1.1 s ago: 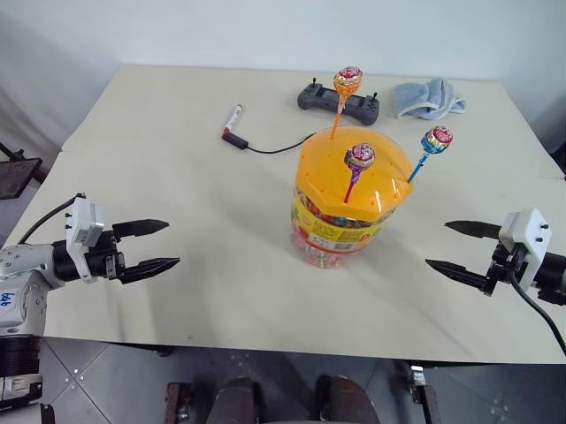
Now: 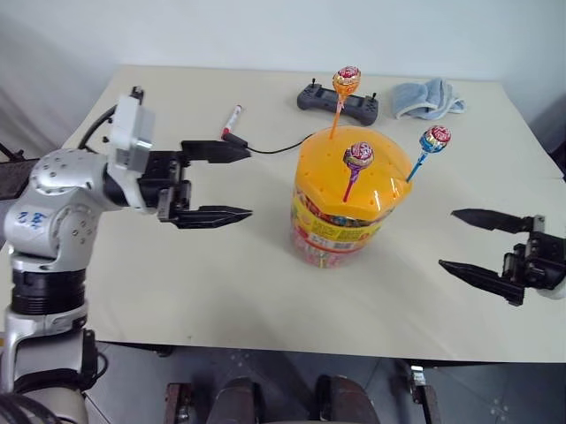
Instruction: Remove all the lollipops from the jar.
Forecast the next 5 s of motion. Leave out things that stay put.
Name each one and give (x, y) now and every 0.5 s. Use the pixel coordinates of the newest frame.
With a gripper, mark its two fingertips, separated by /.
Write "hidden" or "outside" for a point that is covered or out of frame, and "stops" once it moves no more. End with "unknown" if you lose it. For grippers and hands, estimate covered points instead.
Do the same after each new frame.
purple lollipop: (356, 166) (364, 166) (373, 164) (375, 124) (314, 43) (185, 145) (142, 213) (137, 208) (146, 204) stops
orange lollipop: (344, 93) (352, 93) (359, 93) (358, 93) (354, 93) (359, 93) (360, 93) (356, 92) (368, 92) (368, 91) (356, 71)
blue lollipop: (430, 148) (439, 148) (447, 150) (448, 148) (443, 148) (446, 148) (444, 148) (441, 148) (449, 148) stops
left gripper: (251, 155)/(253, 212) (336, 154)/(321, 216) (371, 168)/(364, 206) (381, 132)/(381, 139) (322, 49)/(325, 56) (188, 149)/(190, 154) (149, 201)/(158, 209) (155, 170)/(183, 187) (282, 93)/(300, 128) (357, 75)/(364, 115) (360, 85)/(361, 92)
right gripper: (451, 213)/(439, 261) (475, 208)/(452, 259) (494, 209)/(461, 259) (500, 204)/(464, 254) (492, 194)/(463, 246) (469, 194)/(447, 243) (457, 195)/(437, 242) (460, 193)/(441, 241) (475, 191)/(449, 240) (501, 187)/(466, 239) (517, 177)/(475, 230)

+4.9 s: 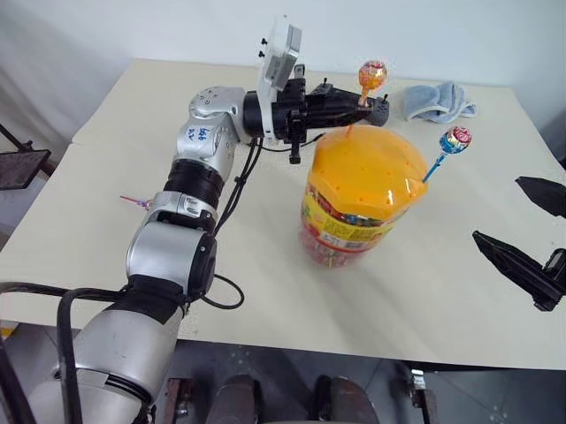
orange lollipop: (368, 87) (309, 7) (186, 191) (162, 241) (159, 234) (157, 227) stops
blue lollipop: (449, 148) (438, 148) (438, 148) (439, 148) (437, 148) (435, 148) (443, 132) (454, 110) (557, 64) (536, 224) hidden
left gripper: (371, 103)/(371, 110) (315, 12)/(317, 19) (184, 196)/(187, 201) (164, 247)/(169, 252) (180, 198)/(191, 225) (210, 142)/(215, 186) (221, 147)/(220, 193) (225, 148)/(222, 196) (227, 149)/(222, 200) (227, 150)/(223, 201) (213, 165)/(215, 206)
right gripper: (516, 180)/(473, 232) (523, 164)/(481, 219) (504, 157)/(472, 210) (494, 155)/(467, 208) (475, 149)/(446, 198) (452, 143)/(419, 186) (434, 123)/(413, 149) (420, 104)/(416, 110) (532, 55)/(529, 60) (520, 224)/(519, 230) (482, 228)/(474, 247)

